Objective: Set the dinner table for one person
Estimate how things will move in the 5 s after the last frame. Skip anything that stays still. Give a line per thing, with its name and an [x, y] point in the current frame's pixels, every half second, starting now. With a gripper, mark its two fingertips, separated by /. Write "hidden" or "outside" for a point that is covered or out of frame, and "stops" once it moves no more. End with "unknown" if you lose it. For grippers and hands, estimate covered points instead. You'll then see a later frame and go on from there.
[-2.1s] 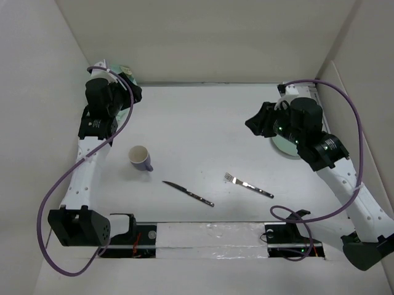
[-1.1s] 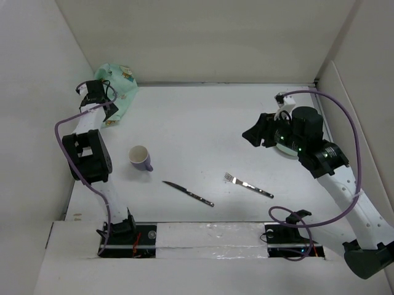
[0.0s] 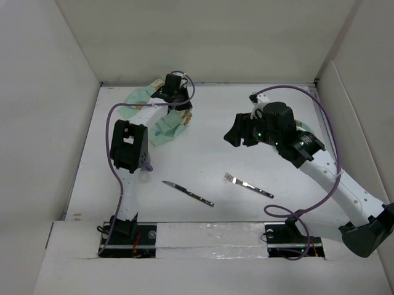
green cartoon placemat: [157, 114] [176, 115] [177, 116] [177, 116] [177, 116] [178, 116] [180, 116] [180, 116] [180, 116] [179, 116] [176, 118]
robot's left gripper: [190, 106]/[192, 106] [215, 101]/[224, 101] [187, 118]/[190, 117] [186, 126]/[190, 125] [185, 129]/[190, 127] [187, 133]/[194, 130] [190, 131]/[191, 130] [182, 131]/[190, 128] [180, 132]/[186, 129] [183, 127]/[185, 126] [180, 78]/[182, 78]
robot's right gripper: [224, 136]/[236, 134] [237, 129]/[237, 129] [237, 137]/[237, 137] [239, 140]/[239, 140] [239, 141]/[239, 141] [239, 143]/[239, 143] [237, 142]/[237, 142] [221, 148]/[225, 148] [209, 147]/[217, 149] [198, 152]/[207, 154] [196, 145]/[210, 147]

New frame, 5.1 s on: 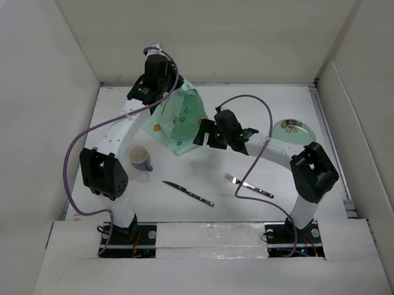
green cartoon placemat: [175, 118] [173, 115] [191, 93] [211, 83] [216, 114] [217, 116] [217, 116] [216, 116] [214, 117] [209, 121] [206, 124]
robot's left gripper: [181, 79]/[183, 78] [181, 69]/[183, 69] [173, 69]/[174, 68] [166, 46]/[167, 46] [154, 112]/[164, 108] [149, 119]/[160, 115] [153, 122]/[163, 119] [157, 124]/[159, 123] [154, 131]/[155, 130] [151, 131]/[152, 131] [148, 141]/[152, 141]
robot's right gripper: [195, 141]/[210, 144] [200, 139]/[215, 143] [200, 116]/[200, 116] [239, 62]/[239, 62] [227, 150]/[236, 148] [251, 148]/[252, 149] [245, 145]/[250, 146] [248, 144]/[253, 145] [250, 140]/[255, 142] [247, 142]/[257, 146] [256, 138]/[261, 141]

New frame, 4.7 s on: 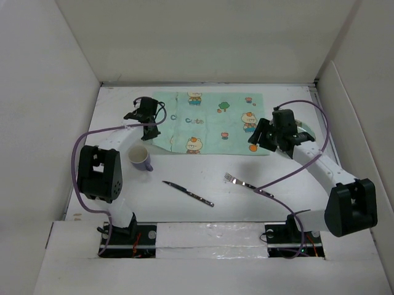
green flower plate: [294, 137] [294, 137] [294, 137] [294, 137] [293, 134] [301, 125] [247, 110] [209, 108] [205, 114] [205, 120] [205, 122]
robot's left gripper: [151, 137]/[152, 137] [145, 132]/[153, 130] [158, 105]/[160, 105] [170, 122]/[176, 122] [167, 121]/[173, 120] [162, 117]/[168, 116] [165, 109]/[170, 109] [161, 109]/[166, 108] [158, 110]/[164, 109] [158, 110]/[163, 109] [150, 98]/[157, 97]
robot's right gripper: [249, 141]/[259, 145] [266, 135]/[266, 135] [302, 138]/[308, 150] [303, 151]/[306, 162] [302, 148]/[303, 153] [312, 140]/[312, 140] [266, 109]/[266, 109] [223, 116]/[223, 116] [219, 122]/[219, 122] [219, 125]/[221, 127] [222, 121]/[229, 128]

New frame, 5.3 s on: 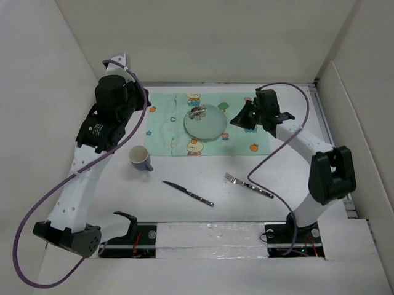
purple mug: [140, 158] [140, 158] [140, 158] [164, 132] [215, 80] [251, 93] stops
robot's left gripper: [146, 91]/[148, 90] [132, 96]/[144, 92] [131, 97]/[143, 93] [133, 101]/[146, 97] [158, 95]/[171, 93] [194, 119]/[206, 121] [190, 122]/[203, 123] [189, 120]/[201, 121] [188, 96]/[190, 96] [163, 93]/[173, 93] [152, 90]/[162, 88]
robot's right gripper: [230, 123]/[230, 123] [158, 172]/[168, 164] [145, 170]/[156, 161] [148, 164]/[150, 162] [214, 91]/[217, 91] [250, 101]/[252, 102] [251, 100]/[253, 100] [249, 99]/[259, 101] [248, 95]/[248, 95] [203, 186]/[213, 180] [195, 205]/[203, 195]

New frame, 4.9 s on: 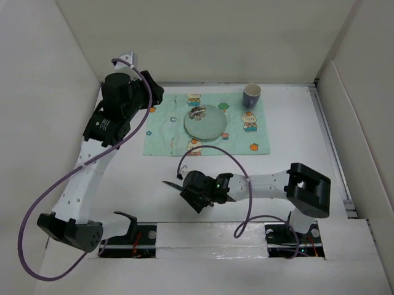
black-handled knife: [188, 193] [189, 188] [226, 113] [234, 122] [237, 124] stops
black-handled fork: hidden hidden [249, 186] [249, 186] [249, 186] [249, 186] [249, 186] [249, 186] [245, 188] [214, 172] [172, 129]
robot's left gripper: [153, 90]/[162, 88] [150, 90]/[160, 89] [155, 93]/[165, 92] [159, 105]/[169, 104] [162, 107]/[171, 106] [162, 107]/[172, 105] [164, 106]/[173, 105] [163, 106]/[172, 104] [161, 106]/[171, 104] [157, 105]/[167, 104] [153, 100]/[163, 98]
robot's right gripper: [194, 205]/[203, 195] [195, 197]/[195, 197] [227, 124]/[227, 124] [235, 128]/[235, 128] [240, 129]/[241, 129] [237, 132]/[246, 132] [251, 169]/[253, 169] [246, 189]/[260, 187] [244, 190]/[246, 190] [212, 172]/[213, 172] [169, 128]/[170, 128]

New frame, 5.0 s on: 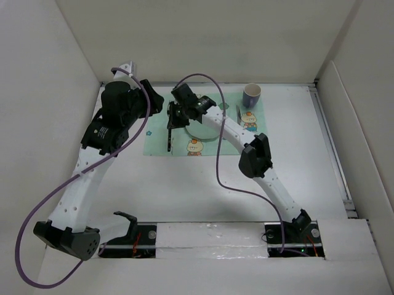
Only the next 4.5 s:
robot's left gripper: [153, 100]/[163, 98] [154, 103]/[165, 101] [155, 103]/[165, 101] [155, 105]/[165, 104] [152, 116]/[158, 115] [163, 123]/[171, 122] [168, 126]/[175, 126] [170, 122]/[174, 122] [169, 124]/[172, 124] [169, 126]/[171, 127]
robot's right gripper: [169, 128]/[170, 128] [169, 128]/[170, 129] [167, 126]/[168, 126] [169, 121]/[170, 121] [172, 115]/[175, 116] [219, 103]/[219, 103] [235, 141]/[239, 142] [235, 145]/[238, 146] stops

